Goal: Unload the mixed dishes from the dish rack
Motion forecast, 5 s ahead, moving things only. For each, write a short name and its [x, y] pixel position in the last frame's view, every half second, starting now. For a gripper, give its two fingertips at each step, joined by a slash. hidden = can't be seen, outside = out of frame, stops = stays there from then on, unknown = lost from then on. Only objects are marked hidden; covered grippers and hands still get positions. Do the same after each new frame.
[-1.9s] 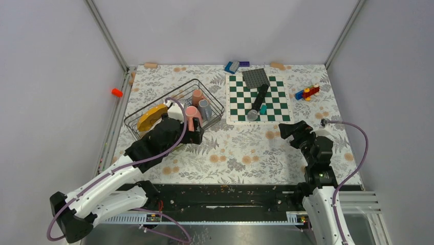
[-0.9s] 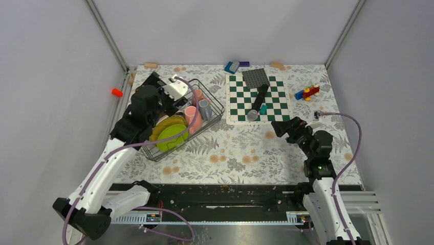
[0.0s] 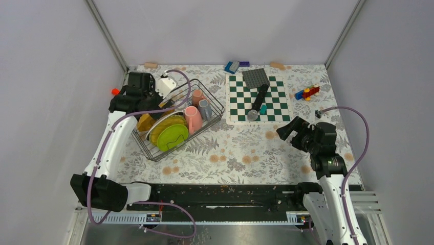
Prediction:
orange dotted scalloped plate: [153, 118] [155, 118] [155, 118] [155, 117] [154, 117] [155, 112] [139, 87] [178, 68] [203, 87] [225, 116] [242, 139]
robot's left gripper: [144, 95]/[160, 111] [143, 104]/[156, 120] [142, 107]/[153, 121] [148, 111]/[152, 116] [148, 112]/[151, 116] [147, 105]/[150, 109] [134, 81]/[138, 82] [161, 63]/[165, 63] [219, 117]/[221, 117] [229, 134]/[231, 134] [233, 136]/[234, 136]
robot's right gripper: [278, 130]/[292, 137] [281, 132]/[296, 140] [281, 133]/[297, 142] [281, 133]/[297, 142] [281, 132]/[296, 141] [280, 132]/[296, 141] [281, 129]/[296, 136] [273, 128]/[285, 133] [266, 128]/[272, 129] [259, 131]/[263, 134] [253, 136]/[254, 138]

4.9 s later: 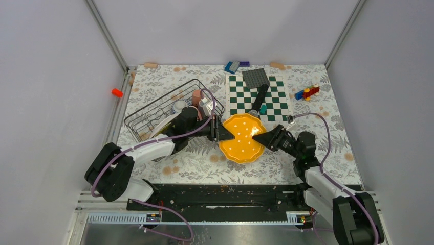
orange dotted scalloped plate: [243, 139] [239, 137] [248, 145] [246, 153] stops
robot's left gripper: [233, 135]/[235, 136] [227, 132]/[237, 136] [201, 117]/[216, 122] [181, 122]/[199, 123] [182, 117]/[201, 120] [186, 82]/[208, 91] [191, 69]/[210, 87] [171, 96]/[185, 113] [165, 101]/[179, 116] [163, 98]/[177, 113] [161, 98]/[174, 112]
robot's right gripper: [253, 136]/[255, 138] [251, 135]/[252, 136] [258, 143]/[261, 145] [257, 153]/[260, 156] [257, 153]/[262, 158] [261, 149]/[273, 157] [275, 145]/[291, 154] [285, 147]/[302, 156] [291, 144]/[310, 155] stops

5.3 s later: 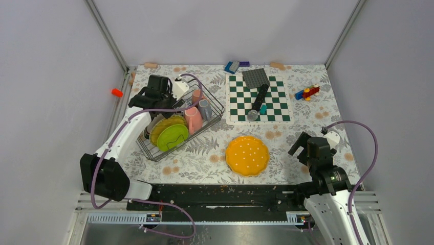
white plate with green and red rim: [161, 124] [161, 124] [161, 124] [159, 121] [154, 112] [162, 85] [200, 88] [225, 123] [229, 142] [231, 146] [234, 146]
robot's left gripper: [159, 99]/[169, 110] [161, 104]/[166, 109] [163, 108]/[163, 108] [159, 104]/[160, 105] [153, 91]/[154, 92] [152, 70]/[153, 70] [181, 75]/[182, 76] [212, 116]/[212, 116] [215, 130]/[215, 130] [218, 133]/[218, 134] [214, 128]/[225, 134]
robot's right gripper: [293, 146]/[312, 157] [293, 146]/[312, 156] [293, 145]/[312, 155] [294, 144]/[312, 155] [293, 144]/[311, 154] [294, 140]/[311, 149] [279, 132]/[294, 136] [262, 134]/[273, 133] [255, 135]/[261, 135] [251, 139]/[255, 139] [249, 142]/[249, 142]

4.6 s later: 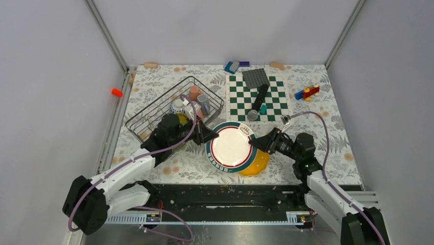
white plate with green and red rim: [232, 147] [235, 146] [243, 150] [245, 152] [246, 153] [248, 155] stops
robot's left gripper: [219, 134]/[219, 134] [212, 126]/[224, 132] [190, 115]/[207, 117] [190, 119]/[207, 122] [190, 119]/[207, 122] [191, 119]/[208, 123] [193, 122]/[210, 126] [192, 102]/[210, 109] [186, 78]/[207, 90] [182, 76]/[200, 94] [169, 100]/[181, 112]
robot's right gripper: [249, 141]/[251, 141] [252, 142]/[252, 142] [260, 148]/[261, 148] [263, 153]/[264, 153] [263, 152]/[263, 153] [262, 154]/[267, 157] [259, 152]/[269, 156] [258, 151]/[272, 156] [261, 153]/[276, 158] [268, 148]/[284, 153] [272, 146]/[289, 152]

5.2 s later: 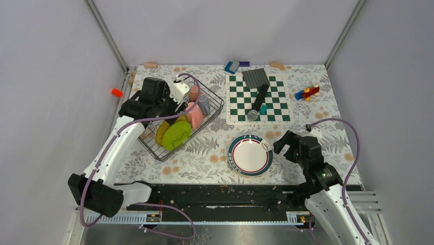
yellow woven plate: [172, 129] [172, 129] [173, 129] [172, 128] [166, 121] [152, 109] [161, 82] [202, 75] [225, 113] [230, 144] [232, 153]
robot's left gripper: [167, 105]/[178, 116] [171, 113]/[177, 118] [174, 116]/[176, 118] [175, 117]/[176, 118] [174, 111]/[174, 112] [160, 95]/[160, 96] [149, 72]/[150, 73] [182, 64]/[183, 64] [213, 93]/[213, 94] [221, 133]/[222, 134] [226, 138]/[226, 138]
robot's right gripper: [274, 144]/[291, 151] [276, 141]/[293, 149] [278, 141]/[295, 149] [278, 141]/[296, 148] [280, 140]/[297, 148] [280, 140]/[296, 147] [277, 137]/[292, 143] [272, 135]/[286, 139] [270, 136]/[283, 139] [252, 140]/[261, 140] [248, 144]/[252, 143]

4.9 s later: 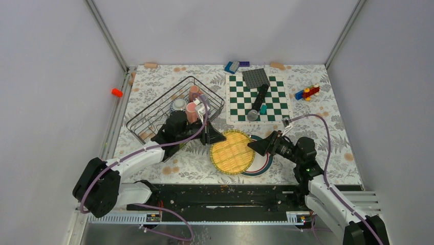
yellow woven plate: [232, 152] [234, 156] [235, 157] [236, 155] [241, 152] [248, 152] [250, 153] stops
robot's left gripper: [226, 137]/[226, 138] [228, 141]/[229, 142] [230, 140]/[231, 141] [224, 129]/[234, 137] [194, 115]/[210, 119] [183, 117]/[201, 119] [184, 117]/[202, 120] [188, 115]/[206, 118] [192, 115]/[210, 119] [196, 111]/[214, 117] [207, 82]/[224, 97]
robot's right gripper: [248, 144]/[253, 142] [248, 145]/[250, 144] [248, 146]/[248, 146] [250, 145]/[250, 145] [254, 144]/[255, 144] [261, 146]/[262, 147] [264, 147]/[265, 148] [264, 147]/[268, 149] [261, 146]/[273, 151] [261, 145]/[275, 149] [266, 143]/[281, 148]

